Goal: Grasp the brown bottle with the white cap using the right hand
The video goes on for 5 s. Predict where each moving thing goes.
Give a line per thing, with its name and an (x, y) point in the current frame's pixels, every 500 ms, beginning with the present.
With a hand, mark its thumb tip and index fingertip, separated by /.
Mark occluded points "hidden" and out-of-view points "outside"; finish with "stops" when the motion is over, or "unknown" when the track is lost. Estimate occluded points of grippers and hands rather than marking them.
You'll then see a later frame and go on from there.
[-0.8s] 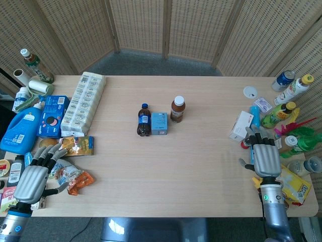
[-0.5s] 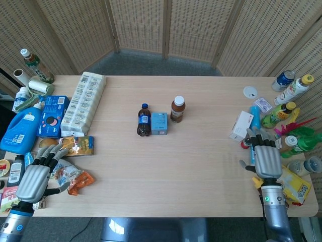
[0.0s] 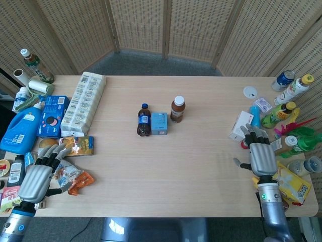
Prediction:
right robot hand: (234, 158)/(241, 127) (205, 146)/(210, 114) (186, 134)/(193, 104) (180, 126)/(187, 97) (174, 124)/(182, 97) (170, 125)/(178, 97) (175, 133)/(181, 105) (177, 126)/(184, 98) (174, 126)/(180, 99) (180, 130)/(187, 103) (182, 129)/(189, 102)

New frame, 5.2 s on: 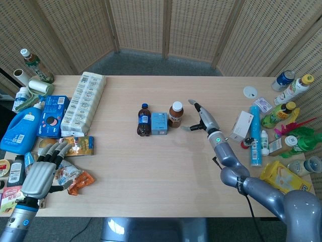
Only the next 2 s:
brown bottle with white cap: (176, 115) (175, 116) (174, 120) (174, 121) (175, 125)
left robot hand: (72, 180)/(71, 145) (70, 180)/(69, 145) (74, 180)/(73, 143) (69, 181)/(66, 145) (65, 181)/(61, 145)
right robot hand: (181, 127)/(189, 100) (170, 131)/(178, 103) (176, 136)/(184, 109) (169, 128)/(178, 104) (163, 129)/(175, 111)

